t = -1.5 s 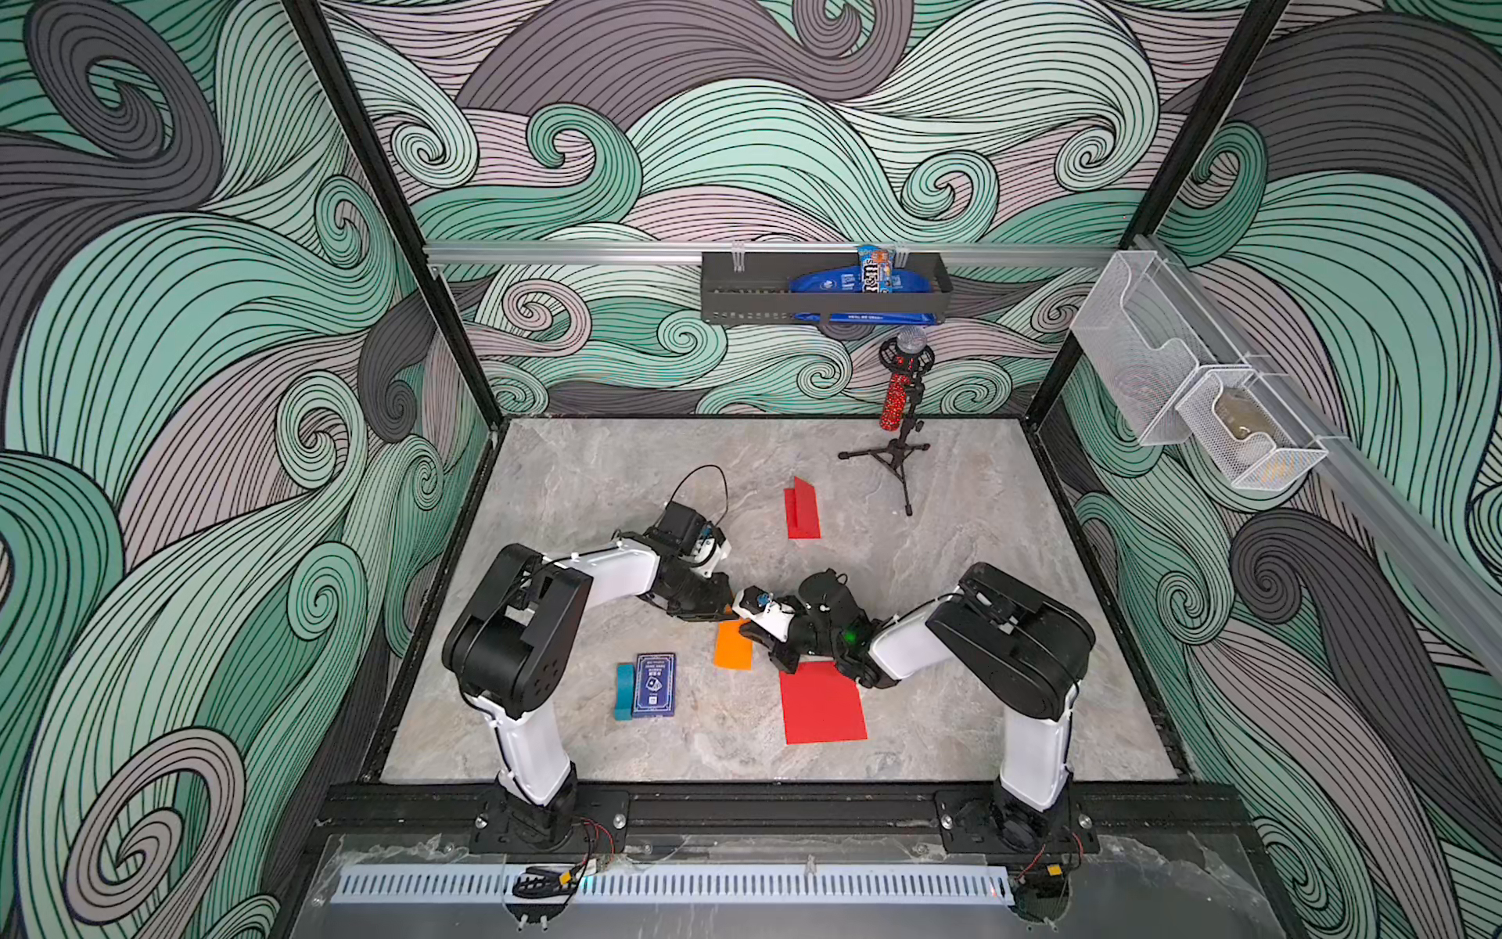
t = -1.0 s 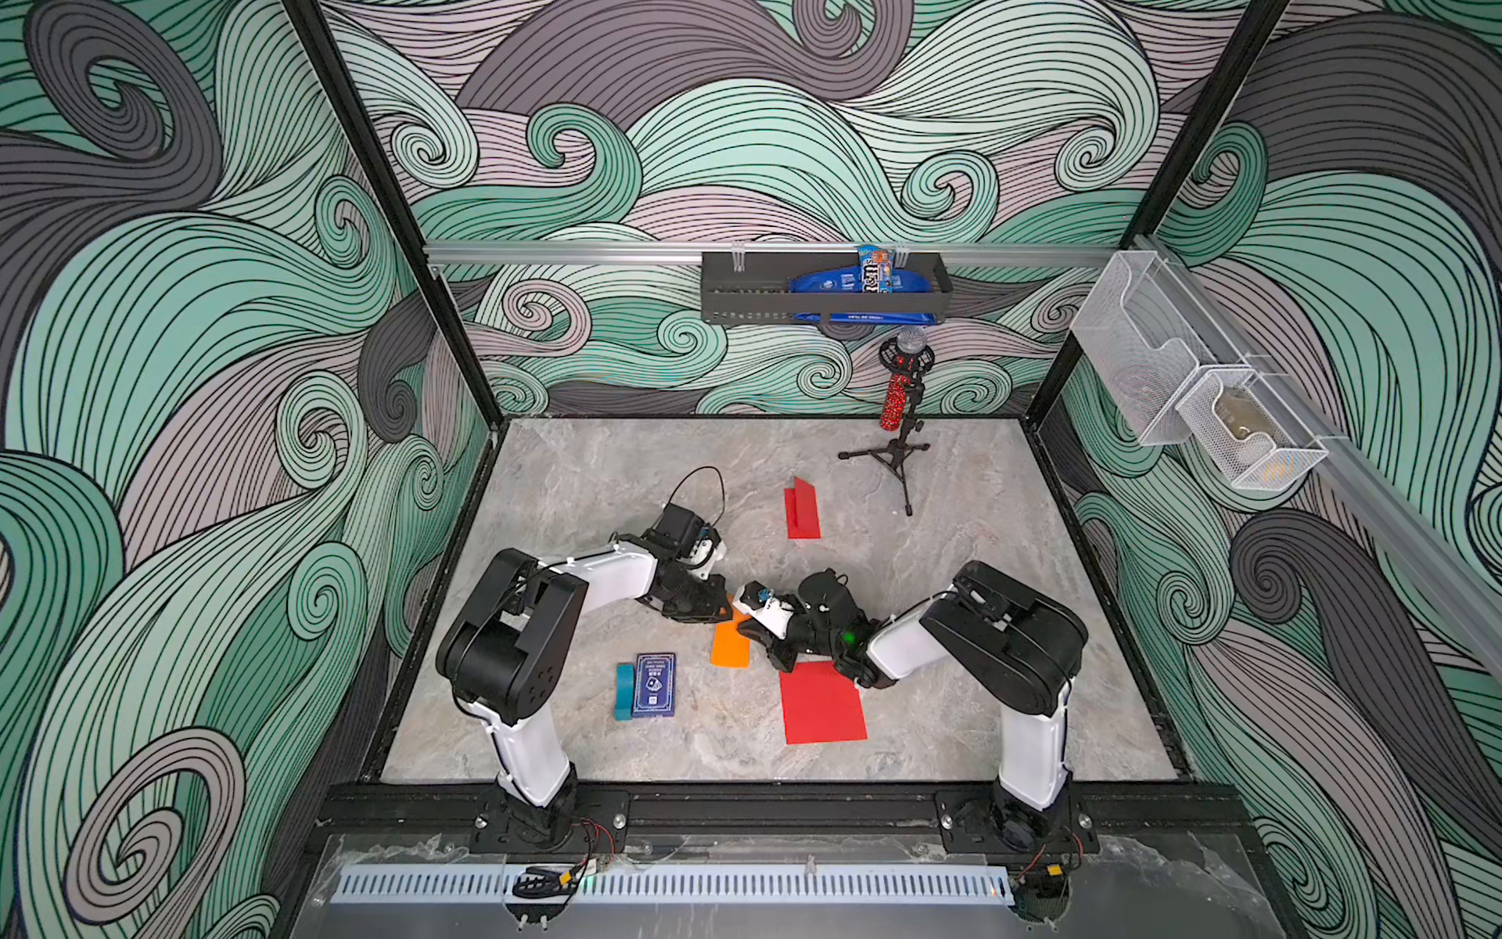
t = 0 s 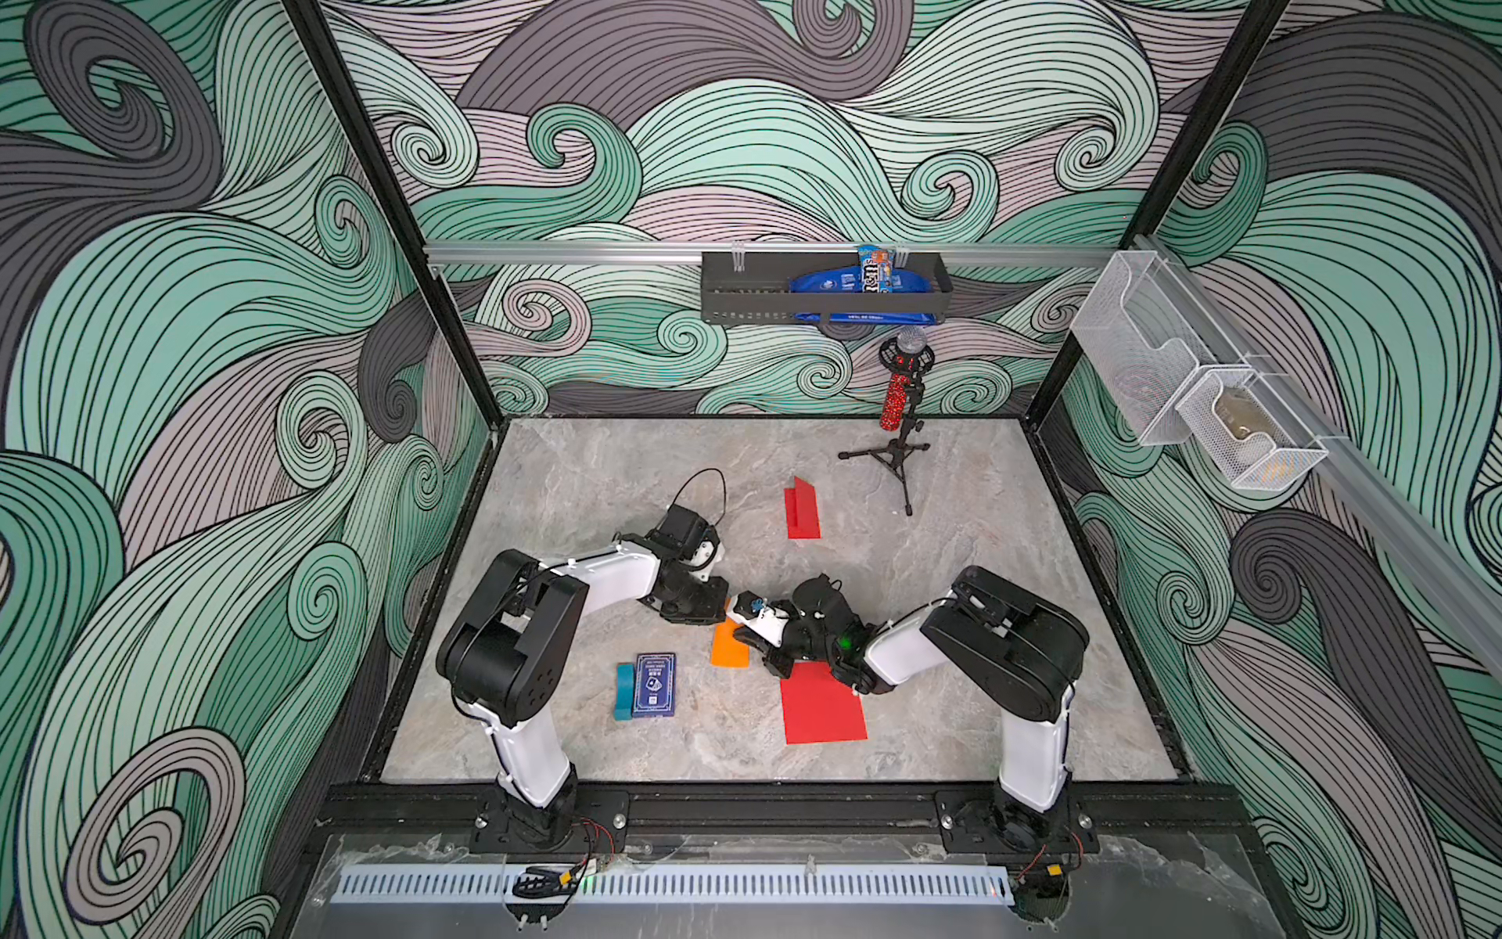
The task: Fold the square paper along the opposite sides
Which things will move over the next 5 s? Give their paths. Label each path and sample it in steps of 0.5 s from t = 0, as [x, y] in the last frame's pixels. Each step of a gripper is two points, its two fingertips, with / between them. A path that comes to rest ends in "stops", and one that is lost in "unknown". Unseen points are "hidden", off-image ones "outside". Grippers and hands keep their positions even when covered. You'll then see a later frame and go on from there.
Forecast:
robot's right gripper: [736, 637]/[736, 636] [743, 647]/[744, 646] [746, 655]/[747, 654] [746, 663]/[746, 662] [752, 661]/[752, 660] [730, 604]/[730, 603] [743, 594]/[744, 593] [758, 598]/[758, 598] [728, 636]/[728, 635] [725, 649]/[725, 648] [733, 651]/[733, 650]

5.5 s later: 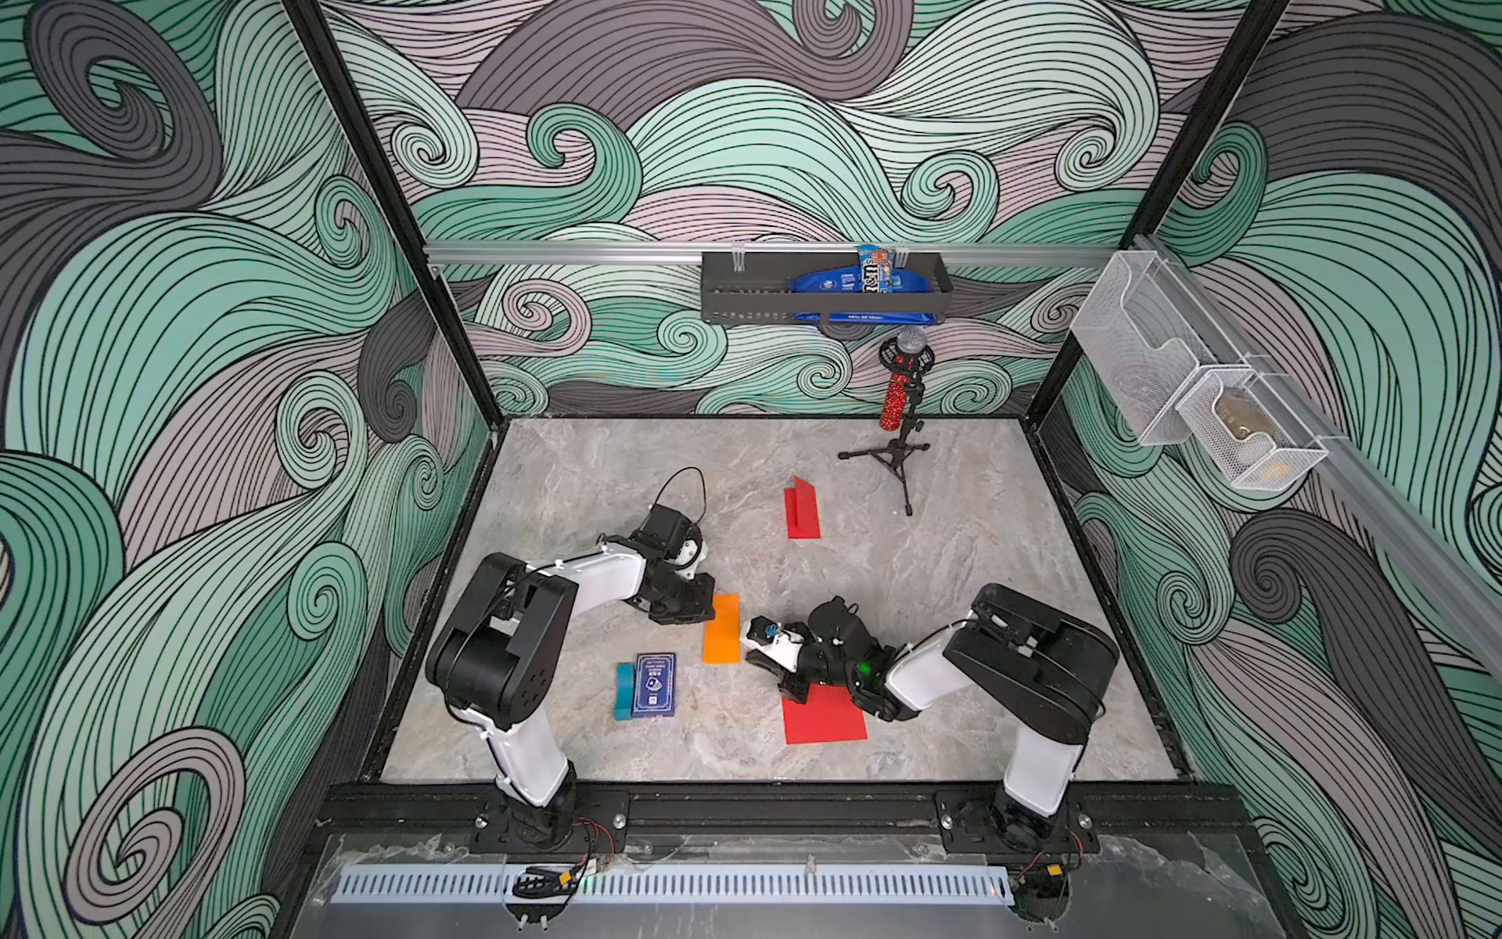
folded orange paper: [723, 629] [723, 629] [725, 629] [724, 630] [723, 631] [721, 627] [721, 625] [721, 624] [732, 566] [742, 536] [740, 538]
robot's left gripper: [711, 616]/[713, 616] [711, 616]/[713, 616] [711, 617]/[712, 617] [710, 618]/[712, 618] [709, 616]/[711, 616] [708, 615]/[710, 615] [708, 614]/[710, 614] [708, 612]/[710, 612] [719, 544]/[720, 543] [728, 523]/[729, 522] [728, 523]/[728, 522]
robot's right gripper: [749, 659]/[750, 657] [721, 623]/[721, 622] [731, 642]/[731, 641] [742, 657]/[742, 656] [748, 677]/[749, 676] [730, 592]/[731, 591] [728, 596]/[729, 595] [746, 591]/[751, 584] [758, 563]/[771, 553] [762, 561]/[766, 565] [759, 559]/[760, 562]

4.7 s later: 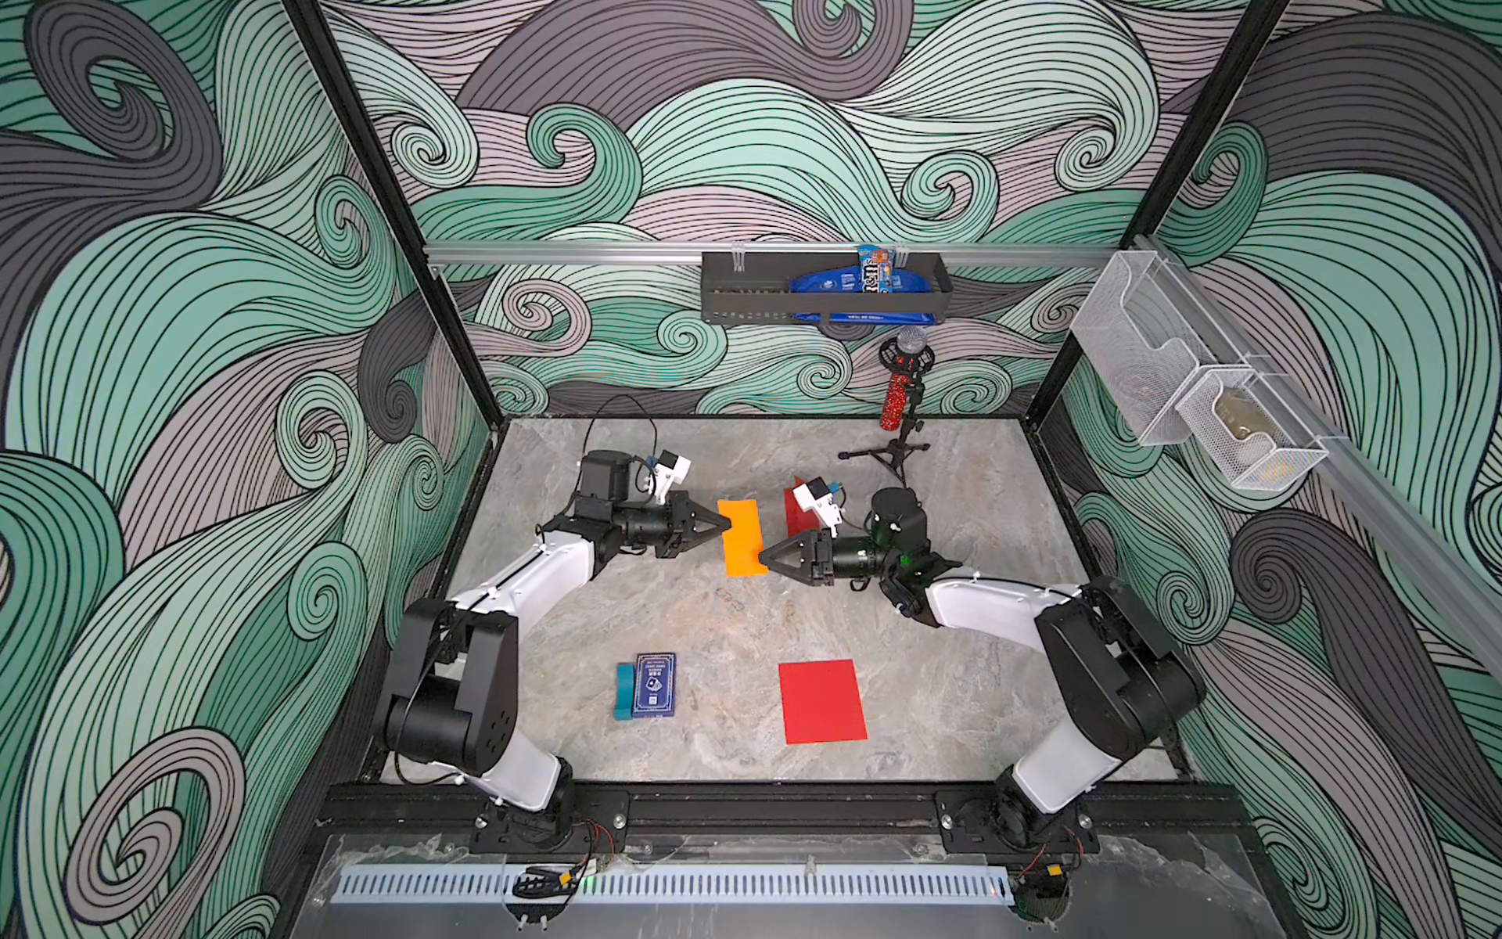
folded orange paper: [742, 538] [738, 538] [735, 538] [730, 540] [728, 542] [731, 546] [733, 547] [729, 516] stops
robot's left gripper: [728, 526]/[729, 525] [727, 521]/[728, 520] [723, 524]/[728, 516] [722, 520]/[722, 518] [719, 519]/[719, 518] [709, 508]/[710, 507] [707, 509]/[708, 507] [672, 519]/[694, 507] [675, 546]/[701, 534] stops
robot's right gripper: [760, 557]/[763, 561] [760, 562]/[760, 562] [753, 564]/[753, 565] [750, 567]/[750, 567] [749, 569]/[749, 569] [751, 577]/[752, 577] [752, 576]/[753, 576] [745, 518]/[745, 519] [745, 533]/[746, 533] [748, 524]/[754, 525] [756, 530]/[766, 532]

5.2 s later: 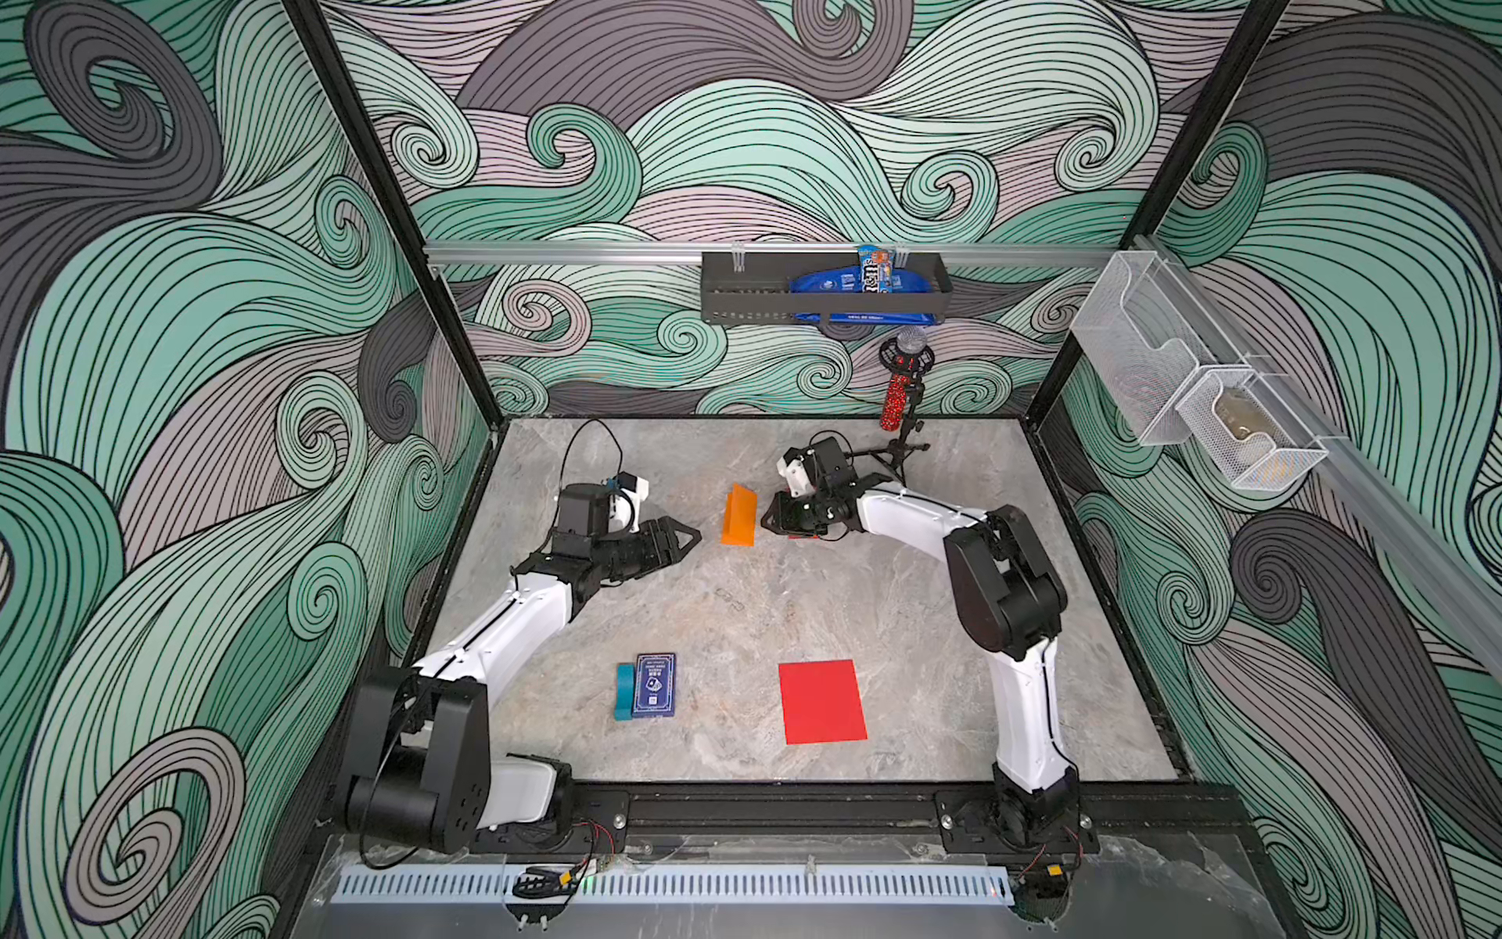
red square paper: [821, 700] [821, 700] [818, 693] [799, 657] [781, 632] [781, 634] [771, 640] [770, 641] [767, 641] [756, 639] [753, 643]
robot's left gripper: [675, 547]/[700, 536] [707, 568]/[736, 562] [707, 574]/[736, 566] [706, 578]/[734, 570] [705, 585]/[733, 577] [713, 624]/[743, 617] [712, 632]/[742, 624] [710, 639]/[744, 629] [722, 630]/[757, 621] [726, 625]/[760, 616] [732, 629]/[745, 626]
robot's right gripper: [762, 522]/[773, 523] [816, 656]/[837, 647] [831, 702]/[857, 690] [820, 652]/[844, 646] [785, 613]/[807, 610] [809, 627]/[829, 625] [794, 650]/[809, 648] [788, 647]/[803, 648] [792, 635]/[806, 635] [769, 642]/[782, 641] [767, 632]/[780, 631]

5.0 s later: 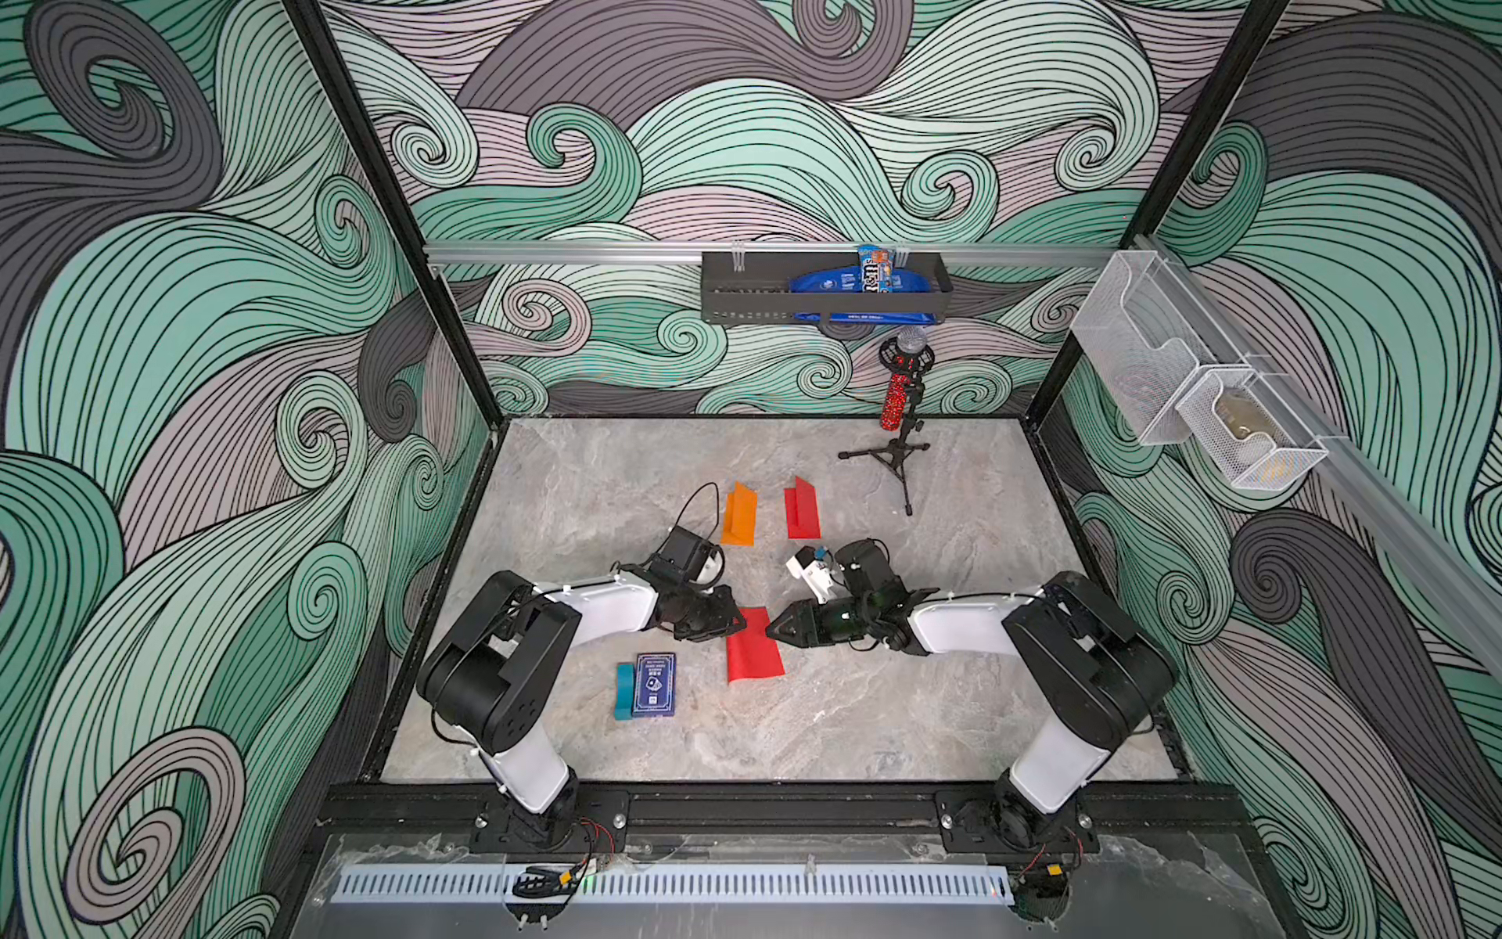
red square paper: [753, 643] [760, 615] [768, 607] [770, 596] [763, 583] [763, 577] [765, 581] [760, 580] [755, 565] stops
robot's left gripper: [732, 629]/[745, 626] [748, 595]/[759, 593] [761, 586]/[770, 584] [756, 577]/[766, 574] [734, 567]/[751, 559] [741, 567]/[749, 563] [741, 565]/[743, 563] [739, 561]/[740, 560] [738, 542]/[738, 542] stops
robot's right gripper: [767, 632]/[780, 631] [789, 609]/[801, 608] [785, 608]/[789, 609] [784, 601]/[784, 601] [783, 575]/[783, 575] [788, 576]/[788, 576] [793, 581]/[793, 581] [788, 567]/[792, 567] [765, 574]/[770, 574] stops

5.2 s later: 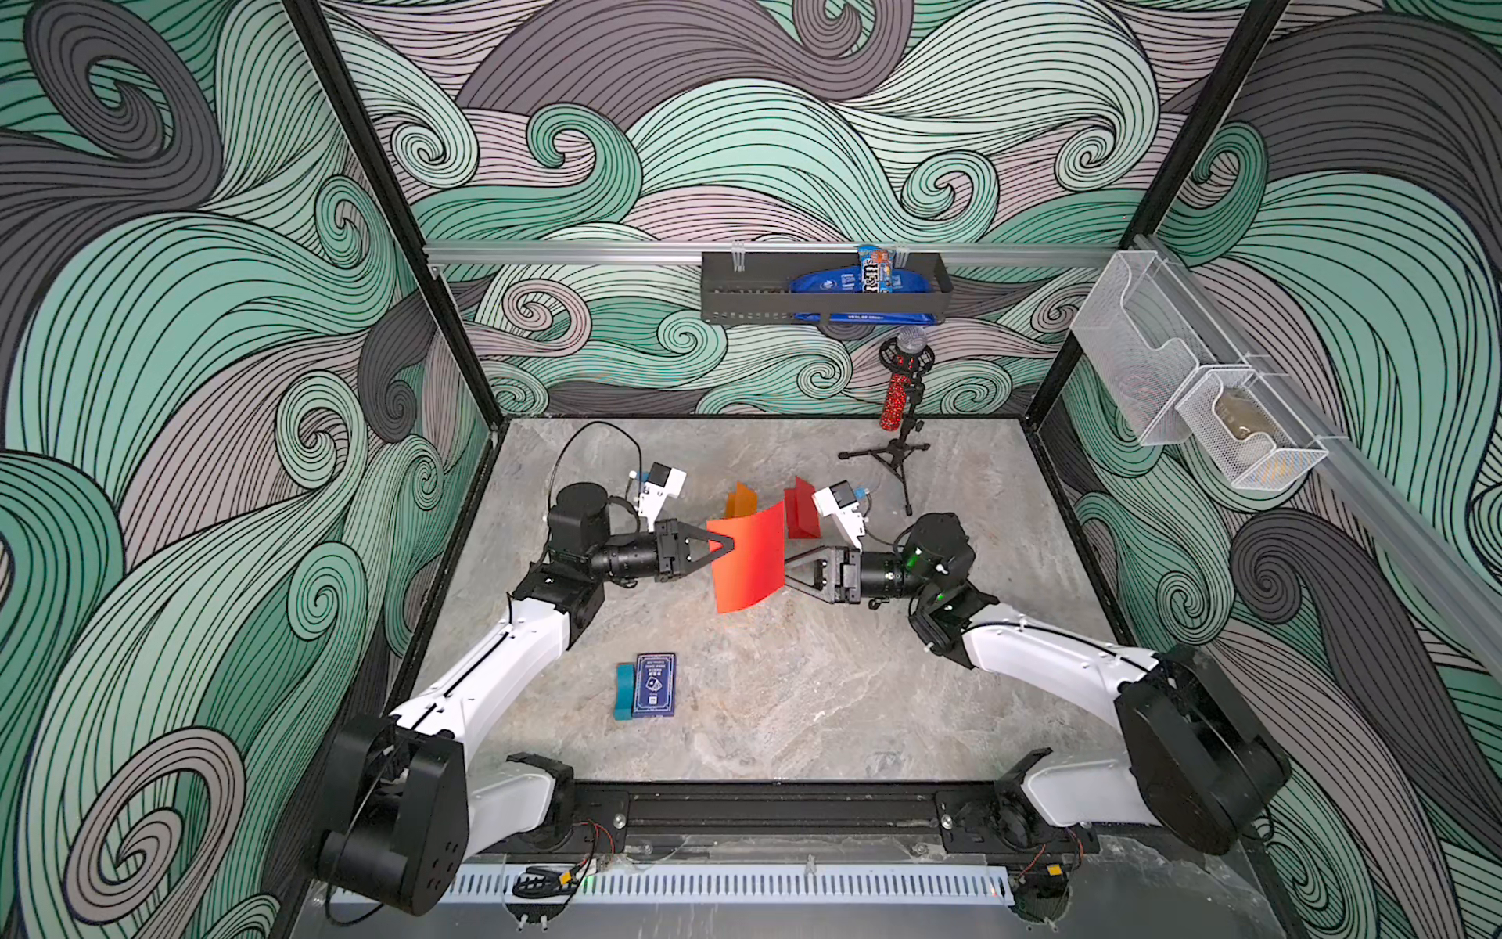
robot's right gripper: [771, 572]/[769, 571] [761, 572]/[760, 571] [747, 570]/[747, 572] [765, 552]/[765, 555] [743, 565]/[744, 567] [724, 566]/[723, 564] [716, 567]/[715, 565] [704, 566]/[703, 563] stops

